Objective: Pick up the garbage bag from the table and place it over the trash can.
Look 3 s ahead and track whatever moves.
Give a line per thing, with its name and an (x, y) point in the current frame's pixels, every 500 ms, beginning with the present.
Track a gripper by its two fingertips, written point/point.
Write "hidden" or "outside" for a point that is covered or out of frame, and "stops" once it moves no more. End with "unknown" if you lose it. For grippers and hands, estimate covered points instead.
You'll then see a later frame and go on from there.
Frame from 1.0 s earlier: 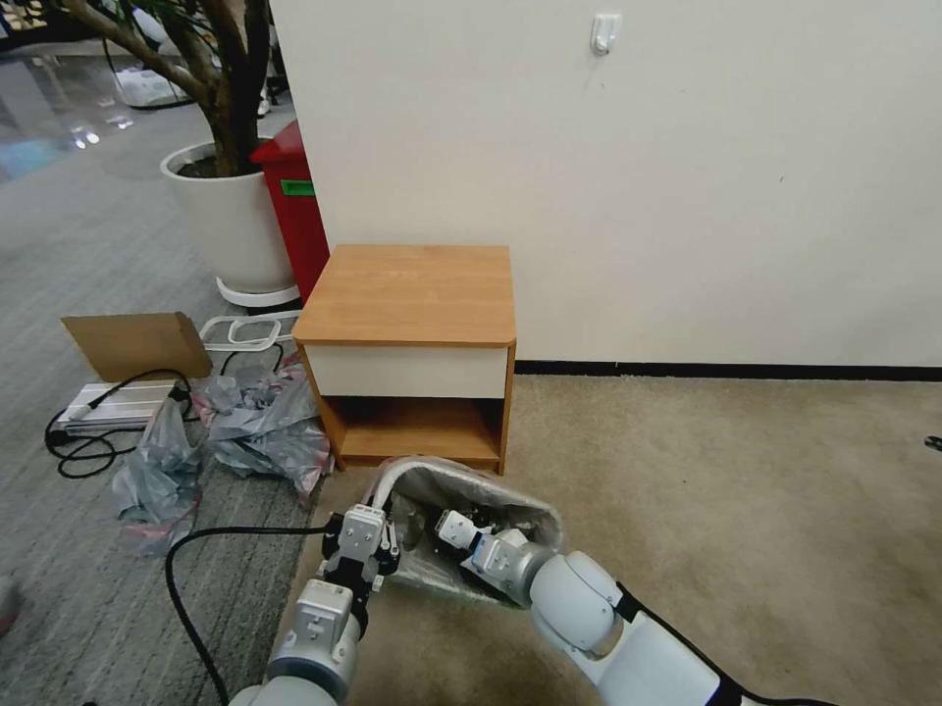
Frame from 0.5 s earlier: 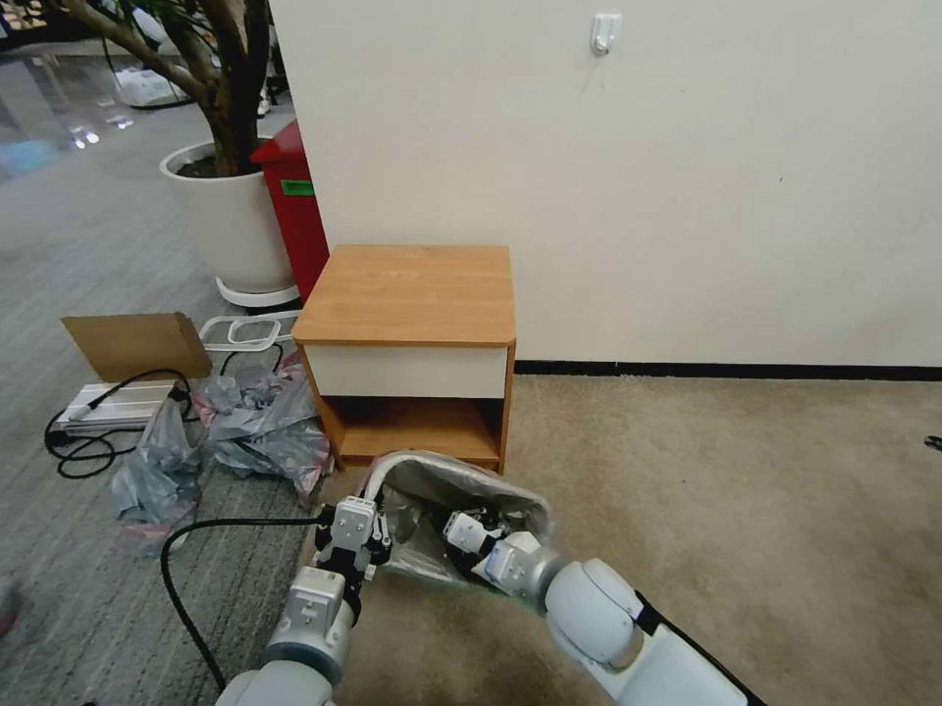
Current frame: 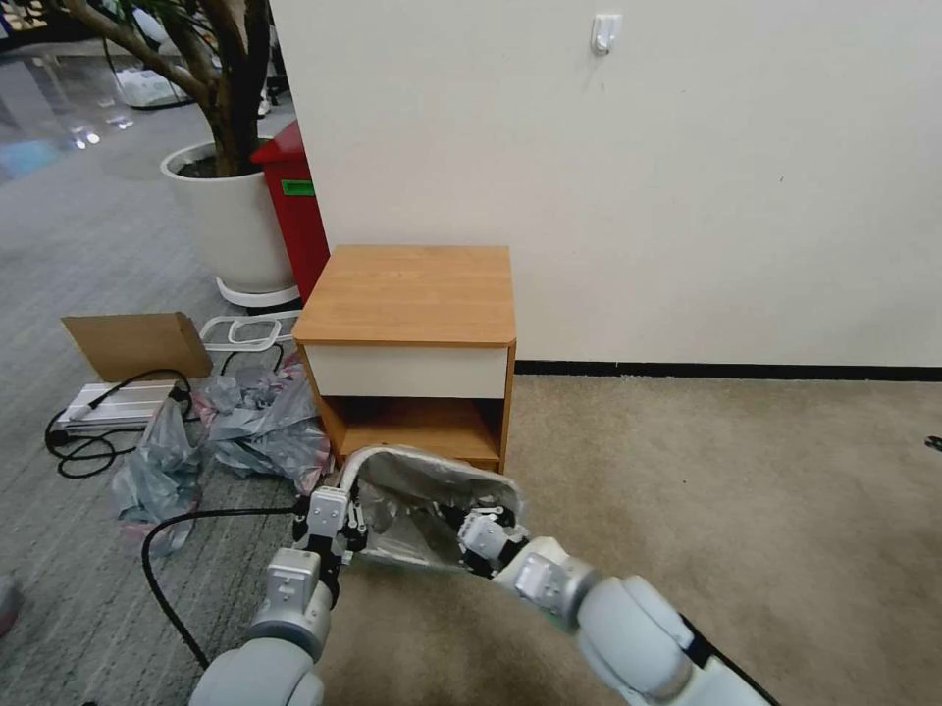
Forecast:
rectangular trash can: (430, 512) (454, 534) (469, 555) (468, 571) (462, 577) (453, 577) (449, 577)
translucent gray garbage bag: (430, 510) (453, 534) (467, 557) (466, 572) (458, 577) (449, 578) (447, 578)
robot's left gripper: (353, 476)/(356, 477) (366, 497)/(368, 497) (395, 533)/(398, 533) (396, 546)/(401, 546) (378, 550)/(415, 544) (347, 537)/(410, 535) (297, 467)/(365, 476)
robot's right gripper: (445, 505)/(445, 506) (481, 442)/(463, 455) (514, 437)/(458, 466) (528, 430)/(462, 464) (527, 422)/(463, 459) (539, 422)/(473, 449) (608, 467)/(541, 472)

